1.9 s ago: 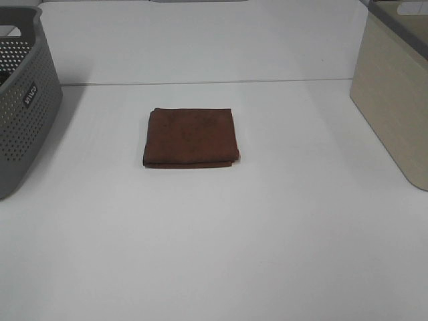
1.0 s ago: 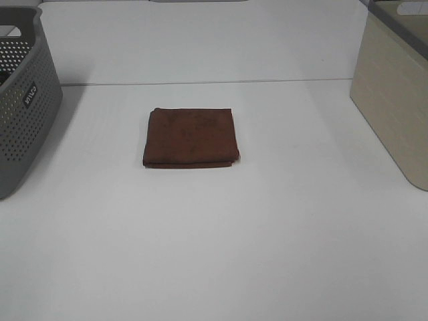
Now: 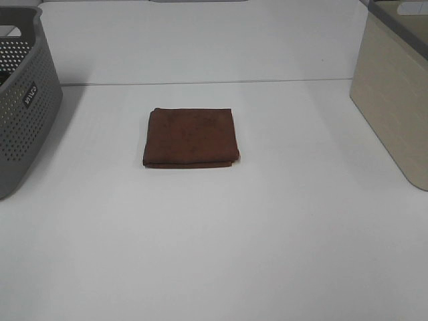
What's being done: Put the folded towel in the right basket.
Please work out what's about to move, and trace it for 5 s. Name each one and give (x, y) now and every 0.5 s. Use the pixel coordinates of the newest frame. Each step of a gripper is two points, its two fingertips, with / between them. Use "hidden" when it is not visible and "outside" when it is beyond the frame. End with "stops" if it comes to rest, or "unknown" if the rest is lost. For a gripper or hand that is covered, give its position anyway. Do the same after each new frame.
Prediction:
black robot gripper: outside outside outside outside outside outside outside outside (249, 64)/(285, 63) (235, 87)/(268, 90) (222, 111)/(251, 117)

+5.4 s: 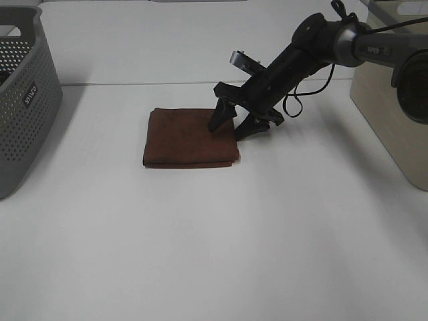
folded brown towel: (191, 138) (193, 133) (207, 109) (283, 48) (371, 13) (417, 21) hidden hidden hidden hidden hidden
black robot gripper: (211, 130)/(237, 139) (213, 124)/(227, 128) (219, 97)/(223, 97) outside outside outside outside outside outside outside outside

